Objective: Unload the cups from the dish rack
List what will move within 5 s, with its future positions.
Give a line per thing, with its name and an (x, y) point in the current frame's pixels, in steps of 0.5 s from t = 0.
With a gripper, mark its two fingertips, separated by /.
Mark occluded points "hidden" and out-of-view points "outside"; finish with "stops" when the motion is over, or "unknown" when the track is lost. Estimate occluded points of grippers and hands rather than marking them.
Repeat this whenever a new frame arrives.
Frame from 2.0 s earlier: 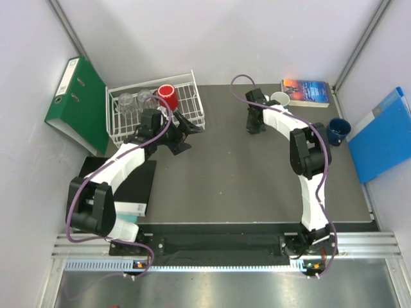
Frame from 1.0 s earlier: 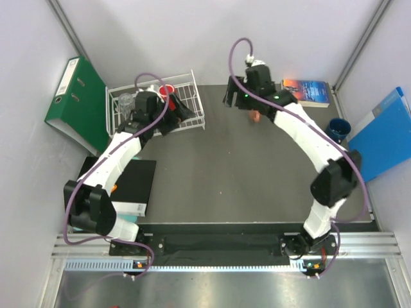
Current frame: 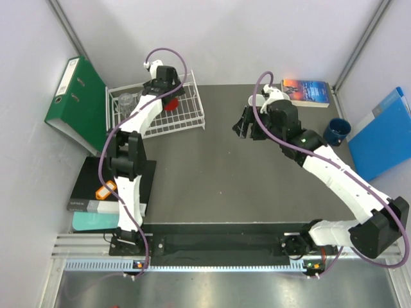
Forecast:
red mug: (170, 99) (171, 99) (171, 96) (171, 94) (174, 98) (186, 109) stops
robot's left gripper: (160, 99)/(177, 91) (160, 99)/(177, 91) (160, 96)/(177, 88) (161, 93)/(174, 85) (161, 98)/(175, 89) (176, 107)/(191, 101) (175, 112)/(192, 107) (173, 109)/(192, 103) stops
robot's right gripper: (234, 127)/(250, 127) (235, 131)/(252, 130) (238, 135)/(255, 135) (239, 136)/(255, 135) (238, 136)/(255, 136) (237, 135)/(253, 135) (236, 135)/(252, 135) (236, 137)/(252, 137) (237, 138)/(252, 138) stops

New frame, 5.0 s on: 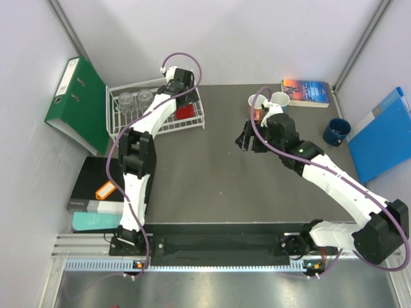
red mug: (184, 110) (184, 113) (184, 114) (180, 115) (177, 117) (175, 115) (177, 109) (175, 90) (182, 80) (191, 99) (209, 114)
robot's left gripper: (173, 108)/(191, 100) (174, 112)/(192, 104) (174, 112)/(192, 104) (170, 114)/(188, 106) (165, 118)/(183, 111) (164, 119)/(182, 112) (165, 114)/(182, 104) (163, 97)/(170, 81) (182, 82)/(176, 68) (191, 106)/(183, 92) (212, 118)/(204, 106)
robot's right gripper: (237, 141)/(253, 141) (236, 141)/(252, 141) (236, 141)/(252, 141) (236, 140)/(253, 141) (237, 140)/(253, 141) (238, 140)/(255, 140) (239, 138)/(256, 138) (240, 127)/(258, 129) (229, 120)/(241, 119) (226, 111)/(236, 109) (218, 112)/(226, 110)

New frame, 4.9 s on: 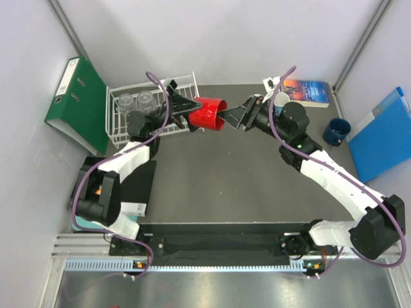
red mug: (208, 114) (212, 115) (228, 116) (262, 116) (281, 125) (299, 136) (304, 130) stops
robot's left gripper: (211, 117)/(202, 104) (216, 119)/(208, 109) (220, 118)/(217, 106) (198, 136)/(208, 122) (192, 146)/(205, 132) (190, 157)/(205, 143) (190, 158)/(205, 144) (192, 157)/(207, 143) (193, 157)/(208, 143) (193, 153)/(209, 140) (168, 116)/(187, 105)
robot's right gripper: (218, 112)/(226, 111) (218, 111)/(218, 111) (230, 113)/(230, 113) (275, 118)/(275, 118) (304, 126)/(305, 126) (310, 143)/(311, 144) (314, 136)/(314, 137) (311, 139)/(312, 139) (304, 131)/(312, 138) (302, 96)/(315, 108) (249, 104)/(263, 107)

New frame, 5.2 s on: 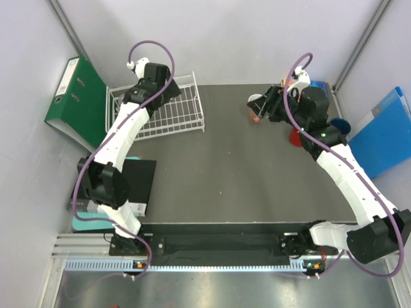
robot's left gripper: (154, 104)/(174, 92) (159, 131)/(178, 121) (171, 138)/(190, 128) (173, 142)/(192, 132) (174, 142)/(193, 133) (173, 142)/(193, 132) (148, 109)/(166, 97) (142, 101)/(161, 93) (136, 103)/(153, 95) (141, 104)/(153, 97) (142, 108)/(156, 99)
robot's right gripper: (248, 104)/(262, 105) (270, 114)/(289, 113) (285, 133)/(300, 133) (291, 134)/(305, 134) (290, 132)/(301, 132) (287, 122)/(307, 125) (255, 89)/(278, 91) (235, 117)/(256, 116) (233, 121)/(254, 120) stops

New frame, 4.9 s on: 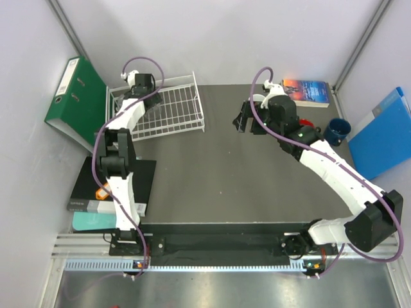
clear glass tumbler: (152, 107) (158, 94) (187, 104) (203, 115) (218, 125) (245, 150) (246, 172) (241, 176) stops
robot's left gripper: (142, 109)/(155, 100) (154, 95)/(163, 82) (191, 107)/(188, 94) (213, 118)/(212, 106) (210, 116)/(210, 104) (176, 124)/(190, 110) (174, 143)/(188, 130) (172, 150)/(187, 137) (172, 149)/(188, 137) (147, 114)/(165, 101) (126, 108)/(144, 98)
robot's right gripper: (234, 122)/(255, 122) (231, 120)/(250, 121) (209, 118)/(225, 116) (195, 120)/(209, 116) (201, 120)/(202, 119) (239, 145)/(241, 144) (237, 175)/(240, 175) (232, 181)/(235, 181) (224, 161)/(233, 160) (223, 133)/(246, 130) (224, 130)/(247, 123)

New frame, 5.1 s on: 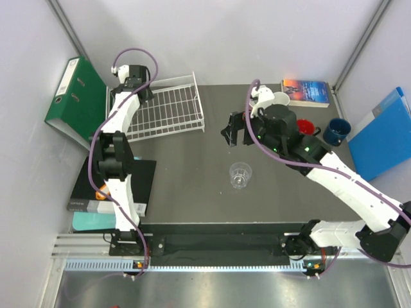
clear glass tumbler: hidden hidden hidden hidden (135, 107) (154, 94) (186, 112) (201, 113) (217, 114) (218, 129) (218, 149)
robot's left gripper: (125, 109)/(143, 99) (116, 109)/(132, 98) (123, 112)/(139, 102) (121, 108)/(136, 98) (126, 112)/(138, 104) (145, 95)/(156, 83) (187, 115)/(188, 102) (212, 117)/(213, 108) (219, 120)/(220, 110) (194, 110)/(208, 97) (170, 134)/(188, 121)
robot's right gripper: (223, 131)/(245, 124) (219, 134)/(241, 126) (221, 133)/(243, 126) (221, 133)/(243, 127) (221, 135)/(243, 129) (231, 125)/(255, 123) (220, 122)/(238, 118) (207, 127)/(223, 121) (210, 126)/(211, 125) (225, 123)/(227, 123) (212, 141)/(214, 141)

